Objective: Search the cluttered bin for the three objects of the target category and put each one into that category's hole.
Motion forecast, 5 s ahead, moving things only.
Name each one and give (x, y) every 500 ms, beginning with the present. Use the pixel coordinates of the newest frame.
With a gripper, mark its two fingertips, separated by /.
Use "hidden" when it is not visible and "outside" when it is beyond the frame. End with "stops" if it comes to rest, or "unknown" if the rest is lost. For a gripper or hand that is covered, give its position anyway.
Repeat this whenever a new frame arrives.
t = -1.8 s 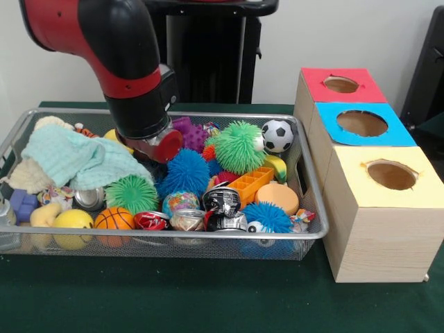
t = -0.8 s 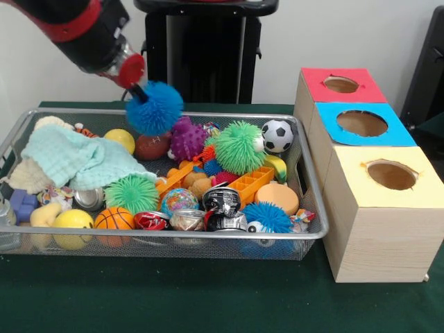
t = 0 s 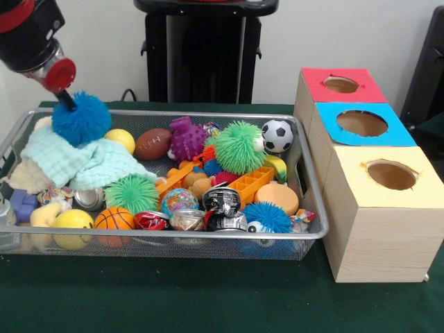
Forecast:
blue puffer ball: (81, 119) (67, 133) (91, 119) stops
gripper: (63, 106)/(63, 106) (35, 134)/(21, 126) (27, 130)/(9, 119) (18, 90)/outside (57, 81)/(37, 71) (90, 110)/(69, 101) (133, 139)/(111, 132) (189, 139)/(166, 131) (228, 137)/(206, 128) (231, 163)/(210, 154) (232, 164)/(213, 155)

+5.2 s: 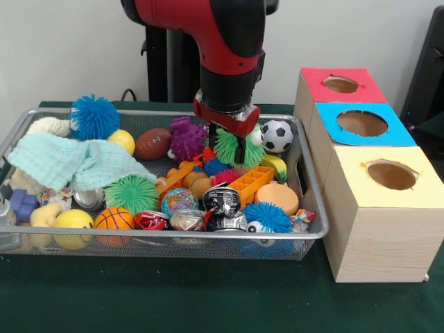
blue puffer ball: (94, 119) (94, 119) (94, 119) (94, 119) (94, 119) (94, 119) (89, 122) (82, 120) (87, 121) (89, 121) (91, 120)
green puffer ball: (239, 144) (238, 142) (237, 141) (236, 137) (210, 120) (155, 116) (109, 123) (110, 131) (113, 133) (115, 134) (121, 138)
gripper: (231, 159)/(212, 149) (228, 157)/(210, 148) (216, 154)/(216, 154) (214, 149)/(214, 149) (191, 125)/(191, 125) (135, 121)/(135, 121) (86, 127)/(86, 127) (82, 141)/(69, 129) (83, 141)/(69, 129) (90, 130)/(74, 118) (131, 155)/(112, 144)

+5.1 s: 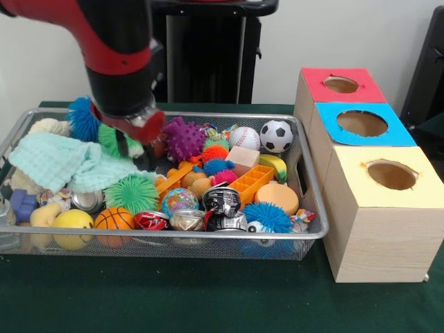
green puffer ball: (123, 139) (150, 161) (150, 161) (150, 161) (151, 161) (151, 160) (151, 160) (148, 160) (139, 160) (122, 161) (103, 162)
mint green cloth: (76, 163) (74, 163) (74, 163) (74, 163) (74, 163) (74, 163) (73, 163) (71, 163) (65, 163) (51, 164) (40, 163)
green puffer ball: (132, 196) (132, 196) (132, 196) (132, 196) (132, 196) (132, 196) (131, 196) (129, 196) (122, 197) (113, 198) (105, 197)
multicolored spiky caterpillar: (218, 162) (218, 162) (218, 162) (218, 162) (218, 162) (218, 162) (217, 163) (214, 164) (207, 167) (195, 171) (182, 174)
colorful globe ball: (180, 205) (184, 206) (185, 207) (183, 206) (178, 203) (181, 203) (176, 204) (174, 203) (166, 205) (156, 208) (152, 208)
gripper: (140, 165)/(120, 154) (172, 188)/(152, 179) (174, 189)/(154, 179) (178, 189)/(159, 179) (195, 180)/(175, 171) (213, 178)/(193, 169) (214, 179)/(195, 170) (207, 181)/(188, 171) (189, 186)/(171, 173) (170, 188)/(152, 174) (147, 187)/(131, 172)

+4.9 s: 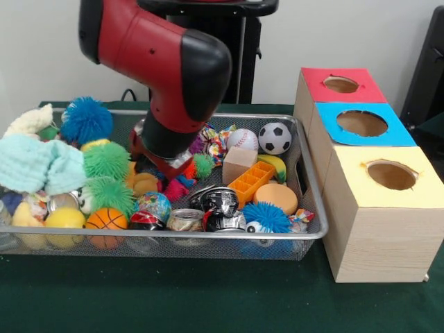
blue puffer ball: (87, 121) (87, 120) (89, 122) (89, 124) (91, 124) (95, 124) (96, 125) stops
green puffer ball: (107, 162) (87, 163) (83, 164) (83, 165) (87, 166) (91, 167) stops
mint green cloth: (42, 164) (33, 160) (32, 160) (32, 160) (33, 160) stops
green puffer ball: (107, 198) (98, 194) (95, 192) (96, 192) (99, 194) (103, 196) stops
multicolored spiky caterpillar: (187, 174) (162, 175) (158, 173) (159, 173) (165, 173) (172, 174) (174, 176) (174, 176) (182, 182) (177, 183) (177, 183)
wooden cube: (239, 165) (239, 165) (239, 165) (239, 165) (239, 165) (239, 165) (239, 165) (239, 165) (239, 165) (239, 166) (231, 170)
gripper: (150, 187)/(133, 172) (124, 187)/(109, 172) (121, 189)/(106, 175) (125, 188)/(110, 176) (132, 180)/(118, 168) (144, 159)/(130, 148) (161, 145)/(145, 135) (188, 169)/(172, 159) (215, 183)/(196, 175) (225, 184)/(206, 175) (237, 186)/(218, 176)

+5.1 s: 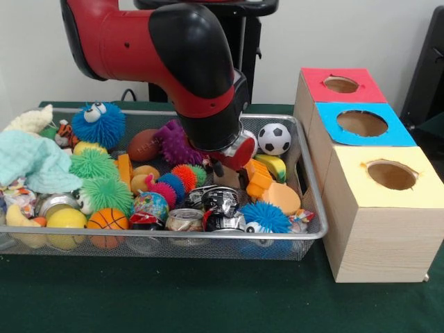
multicolored spiky caterpillar: (177, 183) (177, 183) (176, 184) (176, 184) (175, 184) (171, 185) (165, 185) (165, 183) (158, 170) (156, 161) (171, 171)
wooden cube: (230, 171) (230, 173) hidden hidden hidden (223, 166) stops
orange compartment tray: (257, 178) (254, 180) (250, 178) (250, 180) (247, 187) stops
colorful globe ball: (150, 209) (150, 209) (150, 208) (147, 207) (147, 207) (143, 206) (135, 205) (134, 205) (134, 204) (141, 206) (142, 207)
crushed gold can: (185, 225) (185, 225) (182, 225) (180, 222) (175, 216) (167, 211) (171, 220) stops
crushed black and red can: (223, 211) (223, 211) (223, 211) (223, 211) (220, 210) (208, 208) (215, 212) stops
gripper: (238, 186)/(219, 176) (234, 198)/(216, 188) (226, 212)/(207, 201) (220, 214)/(199, 203) (213, 215)/(193, 203) (174, 214)/(155, 201) (168, 214)/(150, 201) (168, 212)/(150, 199) (156, 186)/(140, 173) (160, 166)/(143, 154) (172, 144)/(155, 132)

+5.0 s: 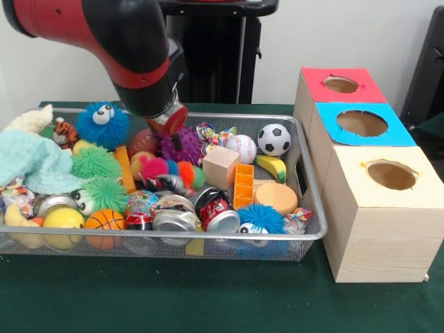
blue puffer ball: (103, 126) (111, 130) stops
multicolored spiky caterpillar: (171, 171) (171, 177) (171, 177) (171, 177) (171, 177) (171, 177) (168, 177) (153, 177) (153, 176) (146, 178) (144, 179)
wooden cube: (221, 166) (221, 166) (221, 166) (221, 166) (221, 166) (221, 166) (214, 167) (185, 170) (187, 179) (187, 176) (186, 176)
orange compartment tray: (243, 187) (243, 187) (243, 187) (243, 187) (243, 187) (243, 187) (240, 189) (222, 194) (212, 202) (219, 203) (216, 199)
small soccer ball: (274, 139) (274, 139) (274, 139) (274, 139) hidden (269, 151) (263, 160) (267, 167) (270, 168) stops
toy banana: (273, 166) (273, 166) (273, 166) (273, 166) hidden hidden hidden (269, 155) stops
colorful globe ball: (142, 207) (143, 207) (143, 207) (143, 207) (143, 207) (143, 207) (143, 207) (142, 207) (137, 205) (132, 205) (126, 205)
crushed gold can: (173, 219) (175, 219) (175, 219) (175, 219) (175, 219) (175, 219) (175, 218) (174, 218) (167, 210) (176, 212) (174, 212)
gripper: (182, 140)/(164, 128) (231, 147)/(212, 137) (263, 167)/(243, 158) (271, 174)/(251, 166) (269, 178)/(250, 170) (268, 178)/(249, 169) (250, 185)/(230, 175) (212, 199)/(193, 187) (188, 205)/(168, 193) (155, 205)/(137, 191) (153, 205)/(135, 193)

